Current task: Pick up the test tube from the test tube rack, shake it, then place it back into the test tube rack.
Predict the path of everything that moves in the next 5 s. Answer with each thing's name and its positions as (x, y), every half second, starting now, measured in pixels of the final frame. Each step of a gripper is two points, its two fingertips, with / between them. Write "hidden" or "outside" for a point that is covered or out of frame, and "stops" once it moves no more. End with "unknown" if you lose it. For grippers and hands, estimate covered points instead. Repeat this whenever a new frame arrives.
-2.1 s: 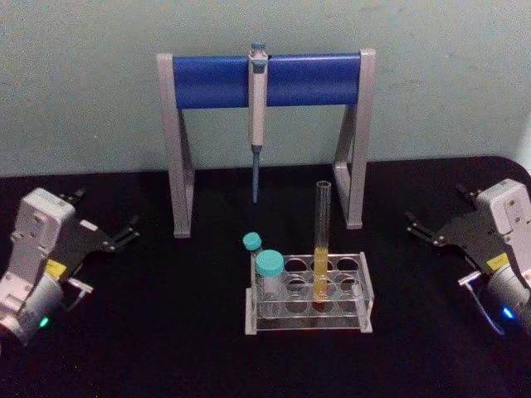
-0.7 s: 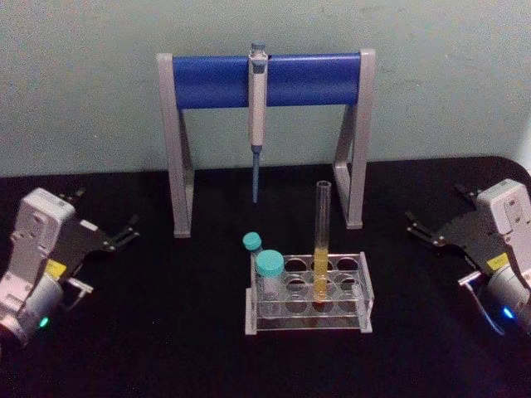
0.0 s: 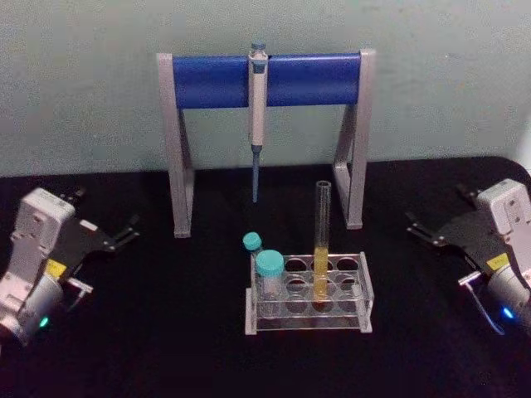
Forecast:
robot's right gripper: (412, 213)/(459, 186) (408, 214)/(455, 188) (383, 226)/(427, 199) (352, 238)/(392, 210) (326, 238)/(362, 209) (311, 233)/(343, 208) (303, 231)/(334, 206) (301, 230)/(331, 205) (305, 226)/(328, 208) (314, 221)/(322, 214) (314, 221)/(322, 215)

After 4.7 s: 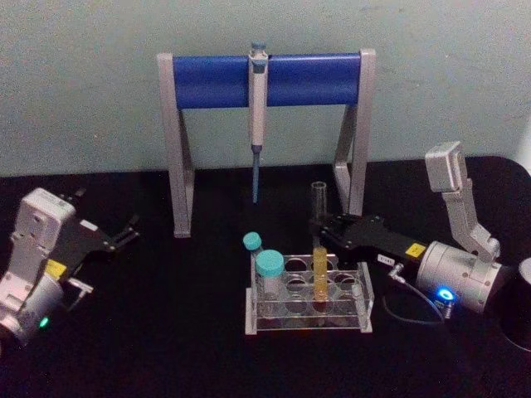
glass test tube with yellow liquid: (319, 243) (320, 240) (324, 233) (330, 209) (328, 187) (333, 183) (342, 202) (328, 202) (320, 184) (327, 174) (347, 179)
robot's right gripper: (314, 220)/(322, 215) (315, 220)/(322, 215) (319, 216)/(326, 209) (329, 189)/(338, 181) (324, 168)/(333, 160) (329, 165)/(338, 157) (353, 179)/(362, 171) (323, 190)/(332, 181) (314, 165)/(323, 157) (325, 156)/(334, 149) (345, 160)/(355, 153)

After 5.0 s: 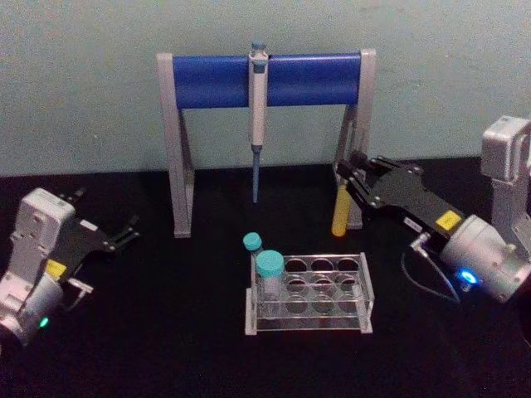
glass test tube with yellow liquid: (347, 179) (342, 203) (325, 204) (317, 187) (327, 179) (343, 179) (355, 194) (344, 191) (328, 182) (326, 172) (335, 173)
robot's right gripper: (345, 160)/(355, 153) (350, 183)/(360, 176) (321, 188)/(330, 180) (311, 166)/(321, 159) (326, 159)/(336, 153) (341, 159)/(351, 153) (356, 174)/(366, 168) (333, 192)/(343, 184) (310, 173)/(319, 165) (324, 154)/(334, 147) (333, 154)/(343, 148)

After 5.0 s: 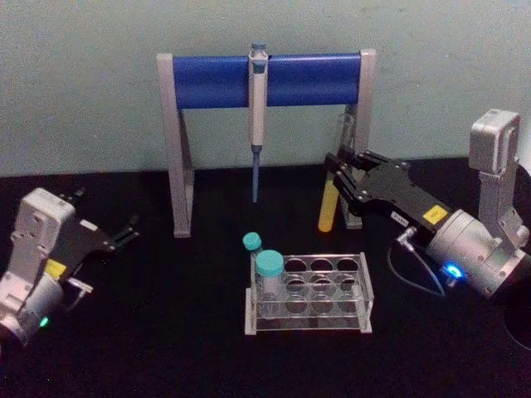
glass test tube with yellow liquid: (335, 173) (335, 172) (335, 185) (334, 198) (332, 209) (330, 218) (327, 231) (326, 239) (326, 247) (325, 248) (320, 243)
robot's right gripper: (333, 154)/(343, 148) (333, 153)/(343, 147) (334, 160)/(343, 153) (333, 176)/(342, 169) (330, 190)/(339, 183) (328, 197)/(337, 190) (324, 212)/(333, 205) (325, 222)/(334, 215) (323, 229)/(332, 223) (322, 231)/(331, 224) (318, 234)/(333, 222)

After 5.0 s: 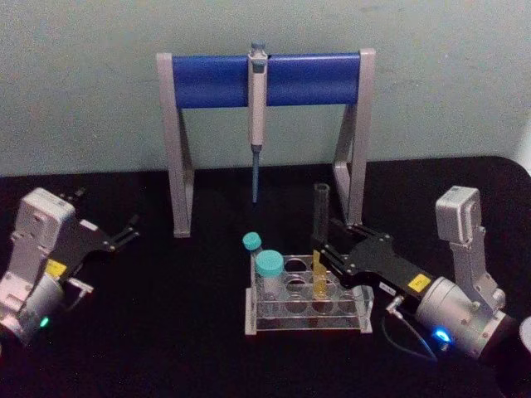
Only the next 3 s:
robot's right gripper: (318, 234)/(333, 222) (309, 240)/(341, 216) (307, 243)/(344, 214) (341, 232)/(383, 204) (390, 239)/(438, 221) (389, 262)/(436, 248) (385, 266)/(432, 251)

